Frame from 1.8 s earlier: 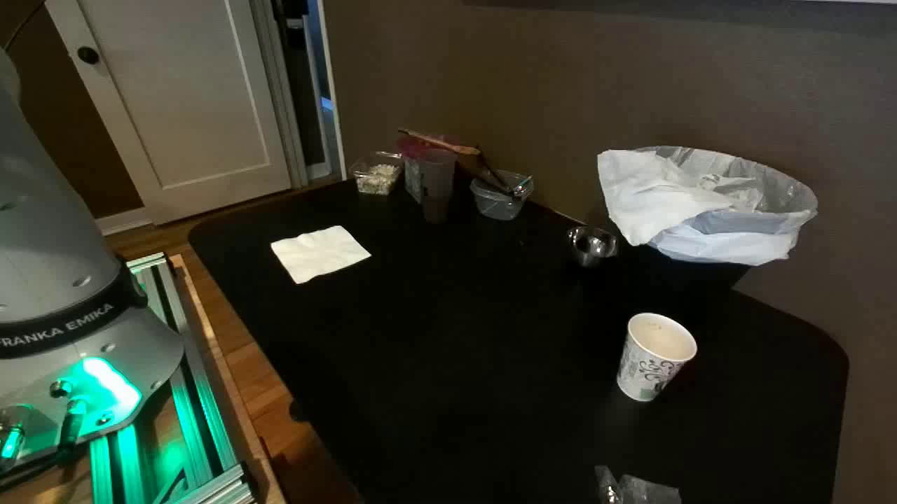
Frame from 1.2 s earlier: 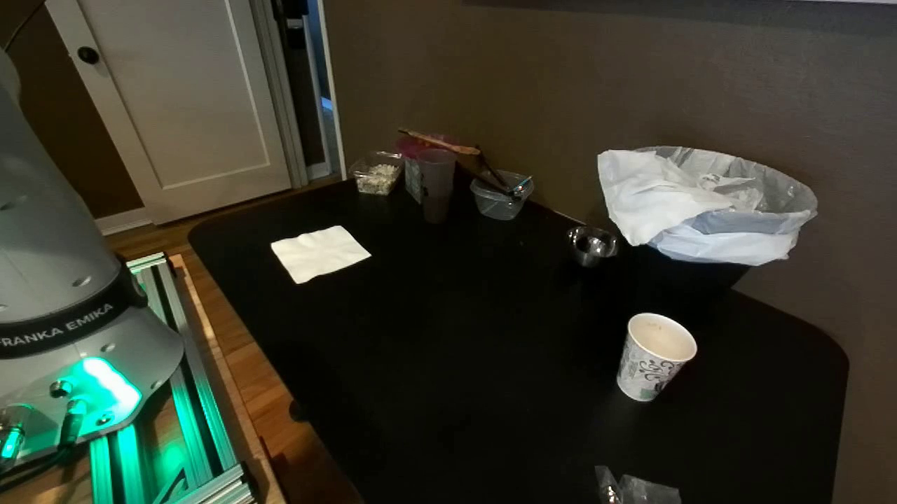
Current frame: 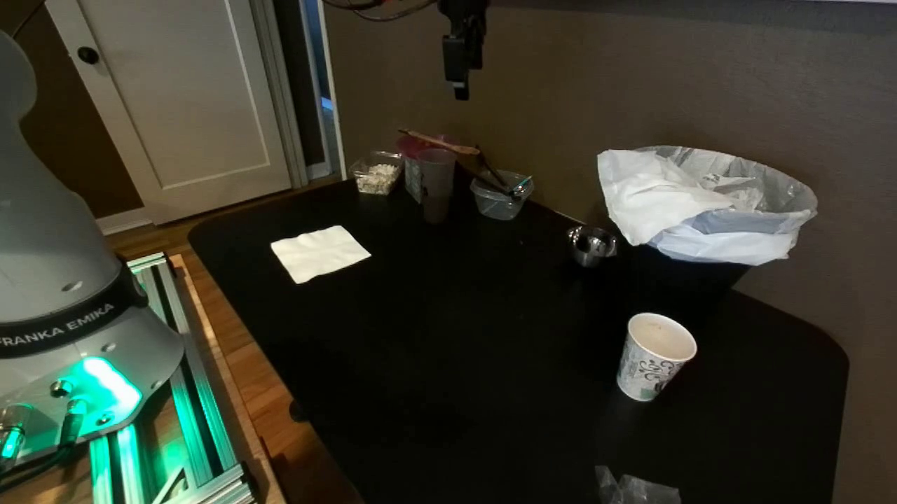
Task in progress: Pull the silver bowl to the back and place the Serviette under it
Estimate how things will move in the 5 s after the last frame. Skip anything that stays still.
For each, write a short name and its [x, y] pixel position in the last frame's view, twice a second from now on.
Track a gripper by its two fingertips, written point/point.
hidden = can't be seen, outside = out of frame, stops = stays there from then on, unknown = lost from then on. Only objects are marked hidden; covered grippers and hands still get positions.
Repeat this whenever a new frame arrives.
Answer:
silver bowl: [591, 246] [591, 246] [591, 246] [591, 246] [591, 246] [591, 246] [591, 246] [591, 246] [593, 245] [572, 232] [535, 224]
gripper: [465, 101]/[477, 72] [515, 160]/[539, 132] [524, 187]/[549, 164] [531, 190]/[556, 167] [551, 203]/[576, 180] [563, 235]/[587, 214] [568, 252]/[590, 234] [578, 260]/[586, 253] [581, 257]/[581, 256] [560, 244]/[561, 243] [532, 237]/[532, 237]

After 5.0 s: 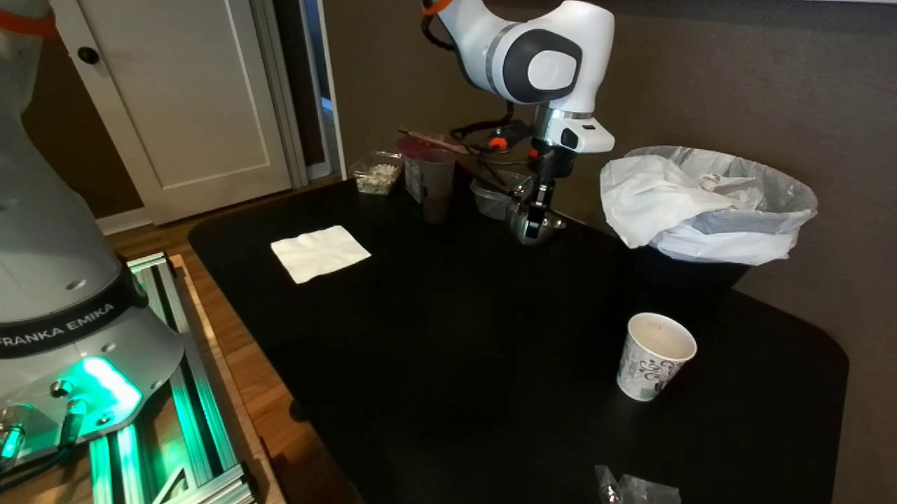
silver bowl: [535, 224] [507, 238] [479, 249] [449, 245] [439, 221] [444, 238] stops
gripper: [532, 237]/[532, 237] [521, 241]/[521, 240] [493, 266]/[493, 265] [470, 258]/[469, 257] [460, 236]/[459, 235] [468, 254]/[466, 253] [470, 259]/[457, 249] [459, 233]/[435, 208] [416, 183]/[408, 152] [419, 185]/[410, 154] [400, 209]/[394, 182]

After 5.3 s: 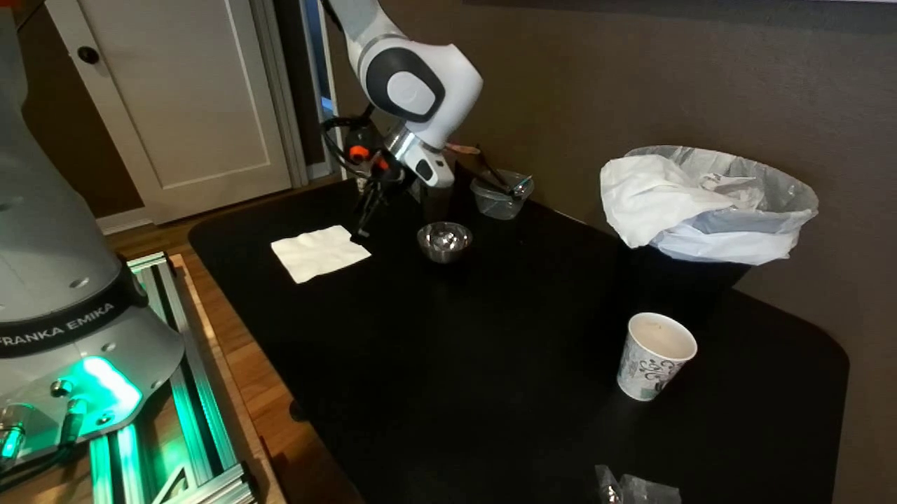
white serviette: [320, 253] [320, 253] [320, 253] [320, 253] [320, 253] [316, 258] [315, 259] [323, 259] [345, 260] [368, 260] [387, 260]
gripper: [358, 242]/[358, 217] [323, 250]/[327, 225] [325, 243]/[327, 218] [331, 247]/[336, 223] [340, 256]/[350, 236] [337, 254]/[345, 243] [339, 250]/[340, 249] [344, 249]/[345, 248] [381, 238]/[381, 237] [384, 238]/[384, 237] [409, 242]/[409, 241]

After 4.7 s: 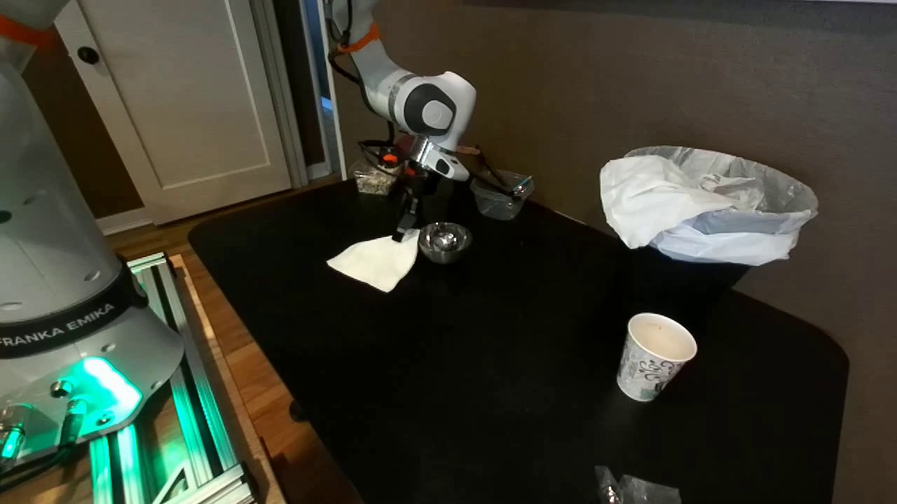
silver bowl: [444, 242] [456, 243] [469, 245] [485, 247] [498, 250] stops
white serviette: [378, 260] [394, 260] [411, 260] [429, 260] [440, 264] [434, 266] [428, 264] stops
gripper: [397, 240]/[396, 239] [417, 245]/[417, 244] [436, 247]/[436, 246] [455, 246]/[454, 245] [468, 248]/[468, 247] [453, 253]/[452, 252] [443, 250]/[442, 249] [447, 227]/[436, 220] [460, 211]/[449, 190] [483, 232]/[485, 206] [496, 262]/[512, 235]

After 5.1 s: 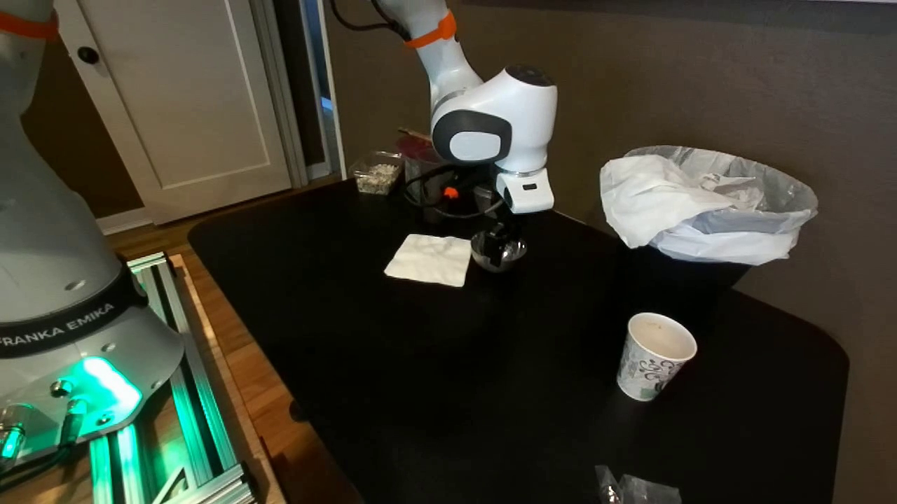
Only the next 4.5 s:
silver bowl: [498, 251] [508, 247] [509, 238] [480, 224] [451, 230] [437, 235] [428, 240] stops
gripper: [495, 264]/[512, 241] [494, 270]/[502, 263] [499, 248]/[499, 247] [476, 243]/[476, 243] [453, 246]/[453, 246] [442, 246]/[441, 246] [447, 247]/[446, 247] [457, 252]/[449, 247] [446, 242]/[425, 227] [436, 182]/[424, 160]

